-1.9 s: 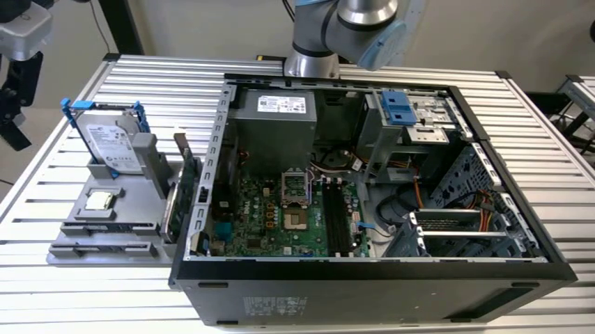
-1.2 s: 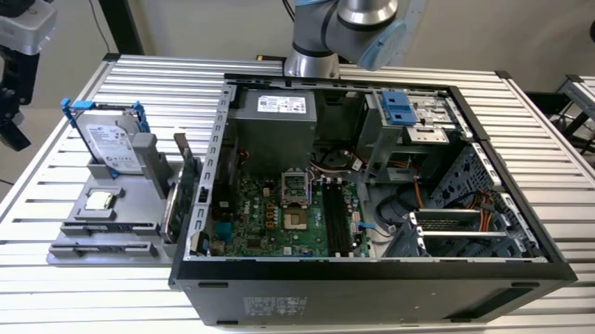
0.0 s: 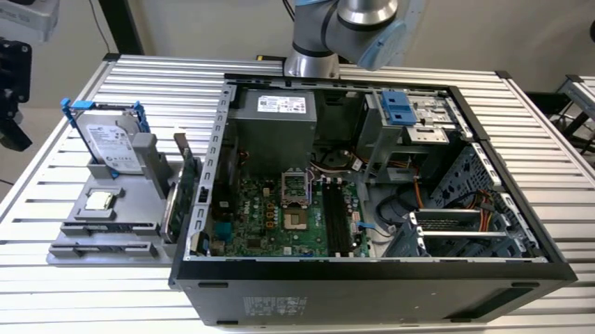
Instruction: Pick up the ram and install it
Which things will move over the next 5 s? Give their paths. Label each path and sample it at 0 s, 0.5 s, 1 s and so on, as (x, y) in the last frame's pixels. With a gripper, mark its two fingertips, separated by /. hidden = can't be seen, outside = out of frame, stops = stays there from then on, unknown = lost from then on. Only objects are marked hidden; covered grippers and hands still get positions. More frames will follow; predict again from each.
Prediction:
gripper: (16, 143)/(16, 143) (19, 144)/(19, 144) (21, 144)/(21, 144) (21, 144)/(21, 144) (20, 144)/(20, 144) (20, 143)/(20, 143) (21, 143)/(21, 143) (21, 143)/(21, 143) (27, 121)/(3, 158) (31, 107)/outside (31, 108)/outside

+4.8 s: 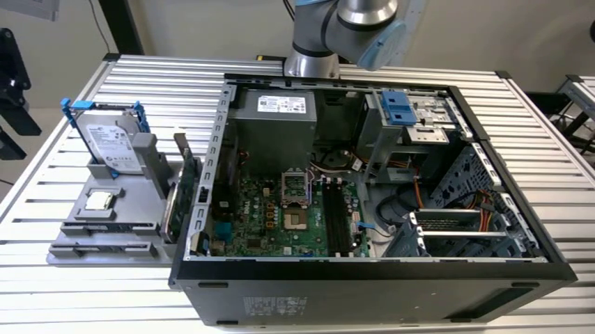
gripper: (31, 107)/outside (32, 109)/outside (34, 110)/outside (34, 110)/outside (34, 111)/outside (35, 113)/outside (37, 115)/outside (38, 117)/(1, 176) (40, 119)/(3, 178) stops

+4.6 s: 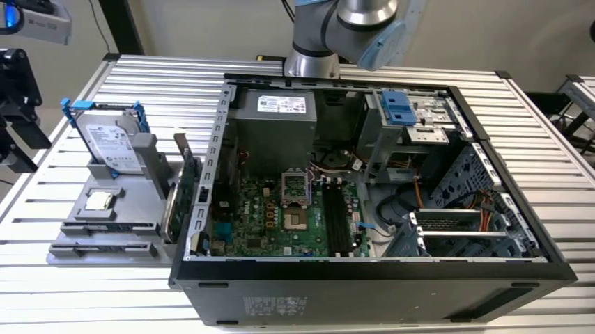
gripper: (41, 121)/(5, 180) (42, 123)/(6, 182) (44, 125)/(8, 183) (45, 126)/(10, 185) (46, 128)/(11, 186) (47, 129)/(12, 188) (48, 131)/(14, 189) (49, 132)/(15, 190) (49, 133)/(16, 191) stops

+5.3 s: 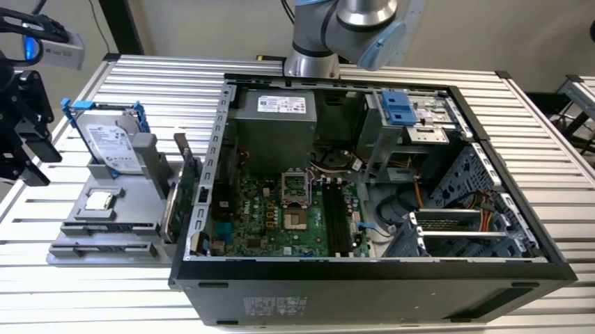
gripper: (52, 137)/(19, 195) (53, 138)/(20, 196) (53, 138)/(20, 196) (53, 139)/(21, 197) (55, 141)/(23, 199) (57, 144)/(26, 201) (59, 147)/(29, 205) (61, 152)/(30, 210) (61, 157)/(30, 216) (61, 162)/(31, 222) (61, 167)/(32, 227)

